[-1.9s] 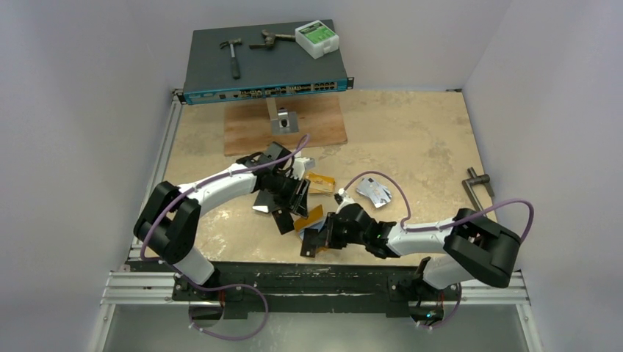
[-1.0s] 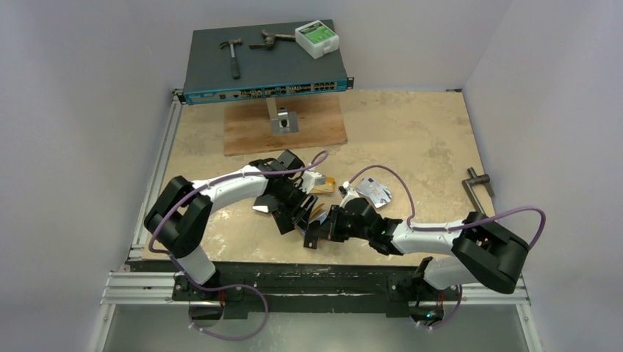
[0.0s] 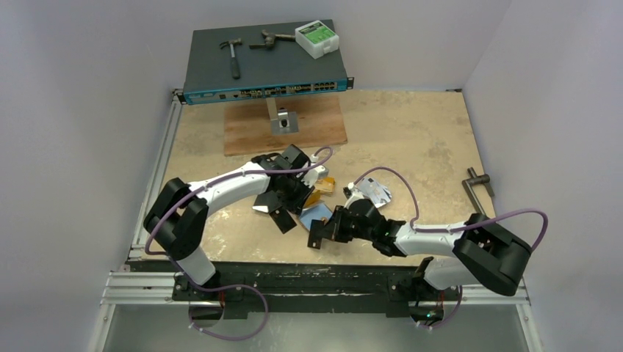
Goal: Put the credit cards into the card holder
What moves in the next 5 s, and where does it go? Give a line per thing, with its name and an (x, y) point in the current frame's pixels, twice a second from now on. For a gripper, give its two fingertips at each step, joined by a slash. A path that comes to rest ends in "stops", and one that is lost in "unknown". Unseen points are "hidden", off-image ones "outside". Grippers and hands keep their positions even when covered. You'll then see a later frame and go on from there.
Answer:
black credit card: (315, 234) (318, 233) (322, 230) (317, 219) (314, 214) (314, 218) (313, 223) (313, 226) (317, 230) (322, 235) (328, 241)
robot's left gripper: (298, 212)/(300, 214) (296, 213)/(297, 214) (301, 218)/(304, 220) (300, 220)/(304, 223) (299, 218)/(302, 221) (295, 213)/(298, 214) (298, 206)/(302, 207) (300, 201)/(304, 203) (304, 199)/(307, 201) (306, 202)/(307, 203) (301, 215)/(302, 215)
robot's right gripper: (317, 232)/(318, 233) (320, 232)/(321, 232) (324, 229)/(325, 230) (316, 221)/(317, 221) (314, 214)/(315, 215) (316, 215)/(317, 215) (315, 223)/(316, 223) (316, 224)/(317, 225) (317, 226)/(318, 226) (323, 230)/(324, 230) (331, 239)/(332, 239)

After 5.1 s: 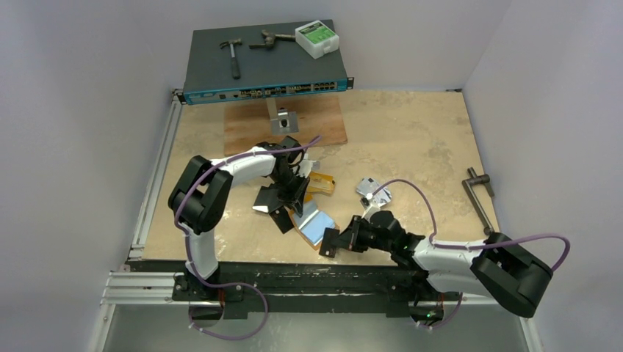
orange card holder with blue lining: (312, 223) (312, 223) (312, 223) (312, 222) (311, 222) (311, 222) (311, 219) (310, 217) (309, 215) (308, 213) (307, 211)
black credit card: (329, 242) (327, 247) (326, 250) (324, 250) (322, 247) (321, 243) (315, 236) (312, 229) (311, 229) (311, 229) (306, 222)
robot's right gripper: (332, 241)/(332, 242) (329, 249)/(330, 249) (328, 249)/(328, 249) (325, 248)/(326, 248) (324, 245)/(325, 246) (324, 240)/(325, 240) (313, 232)/(314, 232) (313, 225)/(314, 225) (313, 227)/(314, 227) (312, 226)/(313, 226) (308, 220)/(309, 220)

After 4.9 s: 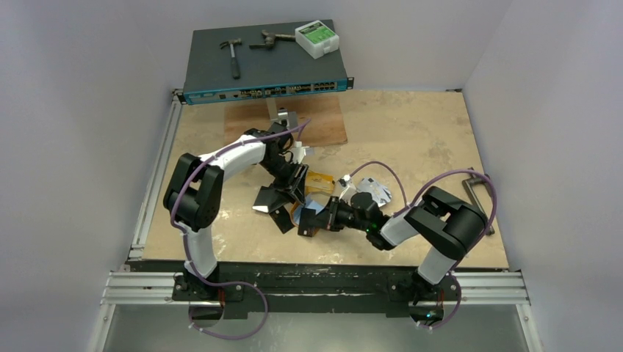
orange card holder with blue lining: (308, 211) (307, 209) (307, 209) (310, 204) (321, 177) (314, 173) (320, 168) (329, 162) (332, 154) stops
black credit card: (307, 223) (305, 222) (310, 227) (316, 225) (337, 191) (343, 179) (351, 176) (353, 171) (349, 155) (348, 149) (342, 150)
robot's left gripper: (298, 204)/(305, 204) (292, 204)/(297, 205) (294, 208)/(298, 209) (298, 209)/(300, 209) (314, 174)/(315, 174) (307, 181)/(307, 182) (310, 179)/(309, 180) (313, 163)/(312, 164) (317, 158)/(317, 159) stops
robot's right gripper: (308, 220)/(309, 220) (307, 220)/(307, 220) (312, 226)/(313, 226) (315, 229)/(316, 229) (332, 197)/(333, 196) (347, 178)/(348, 177) (352, 175)/(353, 174) (357, 171)/(358, 170) (353, 154)/(353, 153) (351, 149)/(351, 148) (344, 150)/(344, 149)

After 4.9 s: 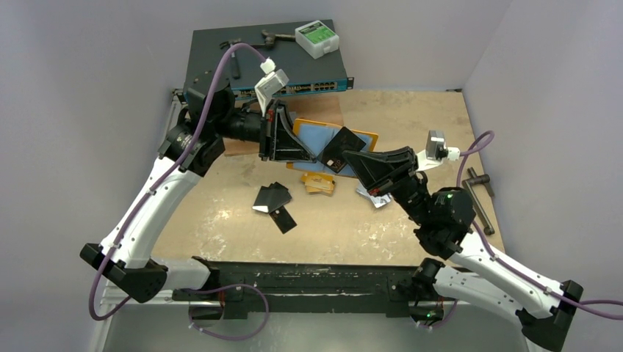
orange card holder with blue lining: (333, 150) (332, 150) (331, 151) (329, 154) (329, 155) (329, 156) (328, 156) (327, 159) (327, 164) (326, 176) (327, 188)
black credit card: (342, 150) (341, 153) (337, 155) (334, 158) (332, 160) (331, 160) (328, 161) (323, 161) (322, 165) (321, 175) (320, 187)
robot's left gripper: (317, 155)/(316, 157) (317, 155)/(316, 157) (316, 156)/(316, 158) (314, 160)/(314, 163) (314, 161)/(313, 164) (314, 160)/(313, 163) (314, 160)/(313, 163) (315, 162)/(315, 165) (316, 160)/(316, 162) (313, 179)/(313, 180) (312, 184)/(312, 186)
robot's right gripper: (344, 150)/(345, 149) (342, 152)/(343, 151) (339, 154)/(339, 153) (335, 157)/(336, 156) (333, 160)/(334, 159) (334, 160)/(334, 159) (330, 159)/(331, 158) (323, 160)/(323, 159) (328, 167)/(335, 156) (322, 159)/(343, 135) (320, 172)/(322, 166)

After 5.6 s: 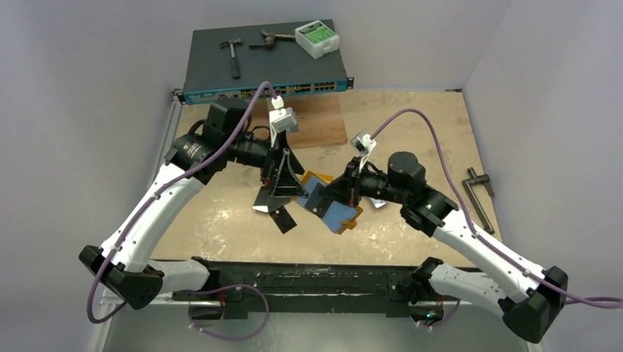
orange card holder with blue lining: (327, 202) (325, 227) (322, 233) (319, 229) stops
black credit card: (319, 200) (319, 225) (317, 231) stops
robot's left gripper: (304, 171)/(308, 193) (258, 174)/(276, 197) (263, 185)/(278, 206) (273, 196)/(285, 219) (272, 204)/(267, 237) (291, 223)/(282, 240) (296, 228)/(293, 234) (297, 233)/(295, 236) (298, 236)/(295, 239) stops
robot's right gripper: (321, 190)/(321, 189) (320, 225)/(321, 224) (309, 216)/(315, 211) (314, 191)/(325, 185) (322, 219)/(330, 218) (314, 222)/(323, 222) (312, 223)/(322, 223) (315, 226)/(325, 227) (313, 227)/(322, 227) stops

